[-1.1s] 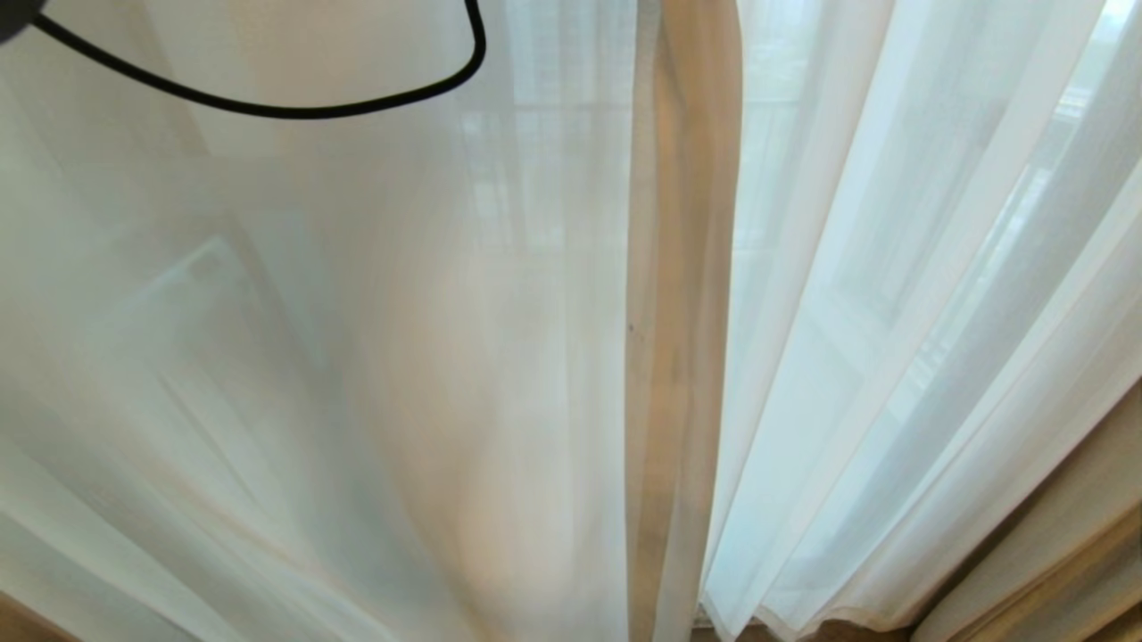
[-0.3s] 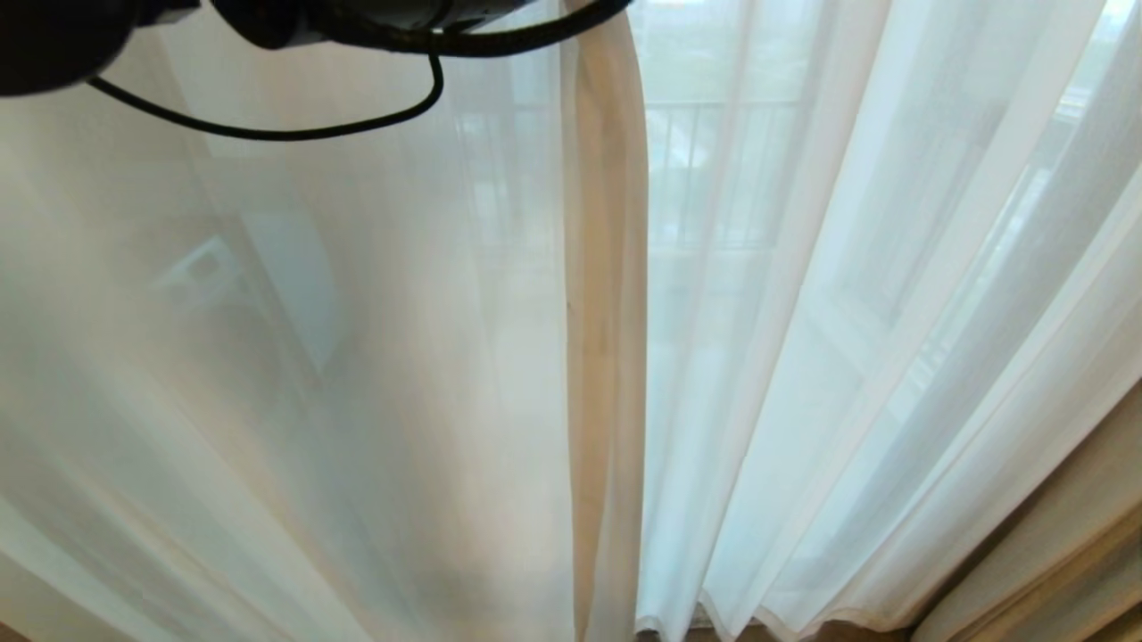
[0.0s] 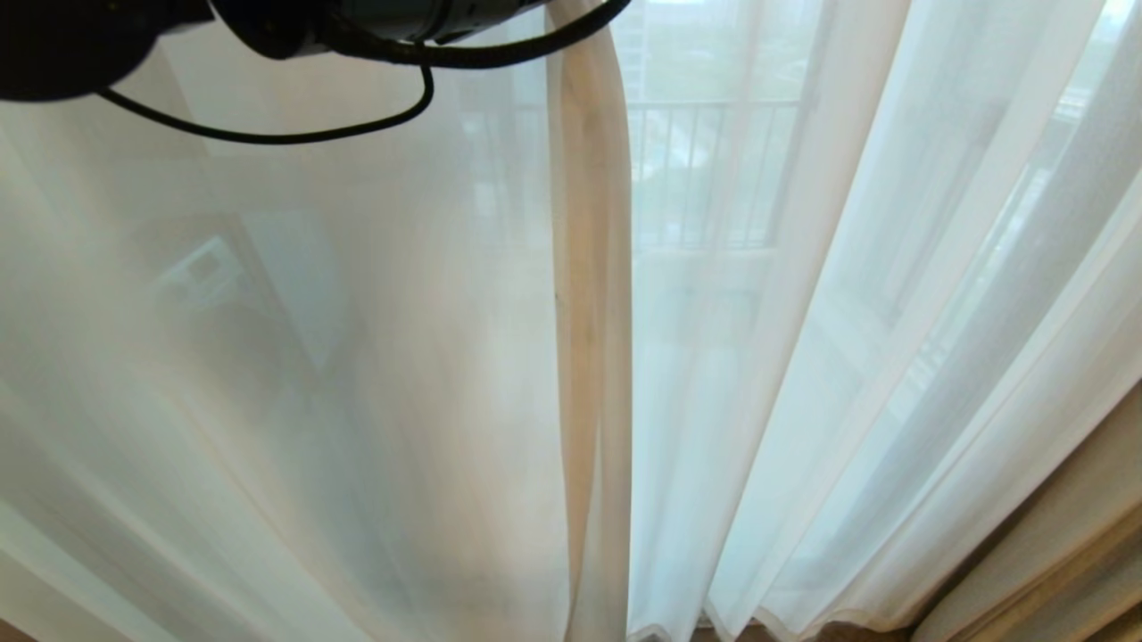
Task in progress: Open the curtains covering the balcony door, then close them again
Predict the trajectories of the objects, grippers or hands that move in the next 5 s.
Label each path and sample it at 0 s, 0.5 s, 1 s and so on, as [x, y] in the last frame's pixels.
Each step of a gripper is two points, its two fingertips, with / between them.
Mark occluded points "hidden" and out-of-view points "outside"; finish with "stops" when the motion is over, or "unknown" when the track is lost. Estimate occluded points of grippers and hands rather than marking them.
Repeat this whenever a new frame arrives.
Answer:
sheer white curtain with beige edge: [314, 325] [303, 327] [281, 332] [242, 343] [207, 355] [185, 362] stops
left gripper: outside outside outside outside [297, 164]/[293, 175] [172, 301]/[168, 312] [112, 378]/[109, 389] outside outside outside outside

